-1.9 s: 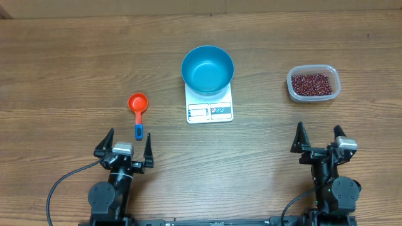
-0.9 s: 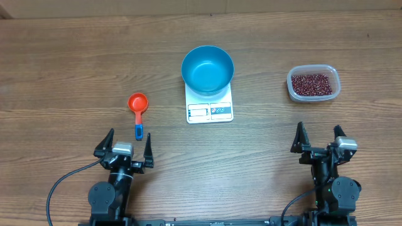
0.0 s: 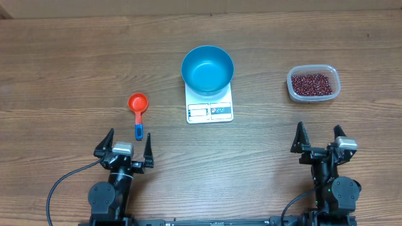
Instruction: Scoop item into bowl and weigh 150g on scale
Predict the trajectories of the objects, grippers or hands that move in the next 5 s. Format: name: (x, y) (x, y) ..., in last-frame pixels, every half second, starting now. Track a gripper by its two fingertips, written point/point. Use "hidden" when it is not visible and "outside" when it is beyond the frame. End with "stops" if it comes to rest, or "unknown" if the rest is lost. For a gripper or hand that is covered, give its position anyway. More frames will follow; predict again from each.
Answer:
robot's left gripper: (114, 130)/(148, 134) (114, 130)/(148, 134) (114, 130)/(148, 134) (112, 131)/(146, 134) (101, 132)/(138, 134) (78, 125)/(123, 126) (73, 98)/(119, 100) (92, 86)/(129, 88) (95, 96)/(128, 96) (100, 100)/(131, 99) (100, 96)/(131, 95)

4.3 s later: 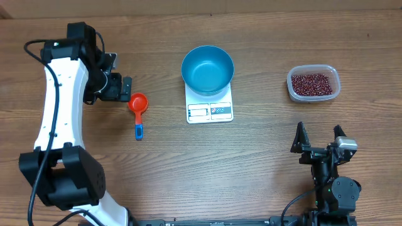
robot's left gripper: (98, 99)/(130, 99) (100, 97)/(131, 97) (100, 91)/(131, 91) (106, 101)/(136, 101) (110, 107)/(138, 107) (110, 106)/(138, 106) (108, 104)/(136, 105) (112, 110)/(139, 111) (112, 109)/(139, 109) (123, 108)/(128, 108) (127, 108)/(127, 108)

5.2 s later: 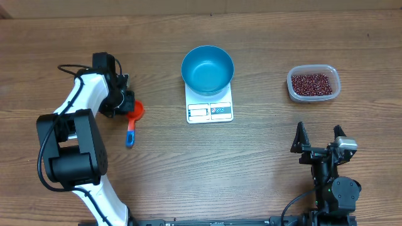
red measuring scoop with blue handle tip: (133, 118) (126, 109) (121, 113) (124, 119) (125, 124) (138, 121) (141, 120) (142, 120) (144, 119) (146, 119) (153, 117)
robot's left gripper: (127, 112)/(127, 112) (119, 102)/(119, 102) (108, 103)/(109, 103) (110, 121)/(111, 120) (108, 135)/(108, 135) (122, 124)/(122, 124) (122, 125)/(122, 125) (123, 126)/(123, 126) (128, 127)/(128, 127) (128, 127)/(128, 127) (134, 126)/(134, 126)
robot's right gripper: (300, 122)/(334, 126) (300, 122)/(334, 126) (300, 122)/(334, 126) (300, 122)/(334, 126) (300, 122)/(334, 126) (300, 122)/(334, 126) (300, 122)/(334, 126) (299, 122)/(332, 124) (296, 125)/(327, 128) (270, 112)/(289, 110) (255, 104)/(259, 116)

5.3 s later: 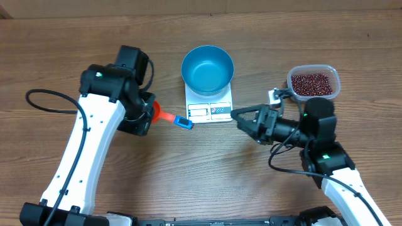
red measuring scoop with blue handle tip: (163, 115) (187, 114) (195, 111) (202, 105) (209, 105) (211, 105) (212, 104) (212, 104) (212, 106) (215, 115) (229, 125)
robot's left gripper: (147, 123)/(147, 123) (170, 122)/(170, 122) (178, 121)/(178, 121) (187, 115)/(187, 115) (195, 115)/(195, 115) (197, 114)/(197, 114) (197, 115)/(197, 114) (197, 115)/(197, 114) (194, 128)/(200, 102) (184, 127)/(205, 100) (177, 118)/(209, 107)
robot's right gripper: (231, 113)/(238, 122) (214, 114)/(223, 118) (217, 104)/(226, 108) (219, 100)/(226, 105) (220, 102)/(225, 105) (220, 103)/(223, 105) (220, 102)/(221, 103) (220, 103)/(220, 103) (220, 104)/(220, 104) (225, 113)/(225, 113) (233, 125)/(233, 125)

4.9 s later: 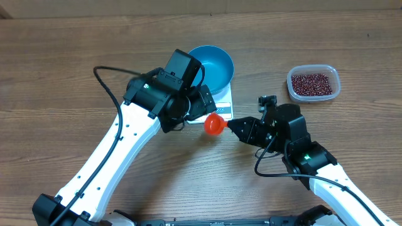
red measuring scoop with blue handle tip: (223, 124) (251, 125) (273, 119) (293, 111) (293, 111) (293, 112) (293, 112) (291, 110) stops
robot's left gripper: (179, 121)/(209, 106) (172, 112)/(206, 110) (186, 109)/(189, 109) (188, 96)/(188, 96) (198, 110)/(198, 110) (217, 111)/(217, 111) (221, 109)/(221, 109) (214, 105)/(214, 105) (211, 104)/(211, 104) stops
robot's right gripper: (231, 122)/(231, 122) (256, 126)/(256, 126) (288, 114)/(288, 114) (294, 107)/(294, 108) (294, 108)/(294, 108) (294, 110)/(294, 110) (294, 110)/(294, 110) (293, 107)/(293, 107) stops

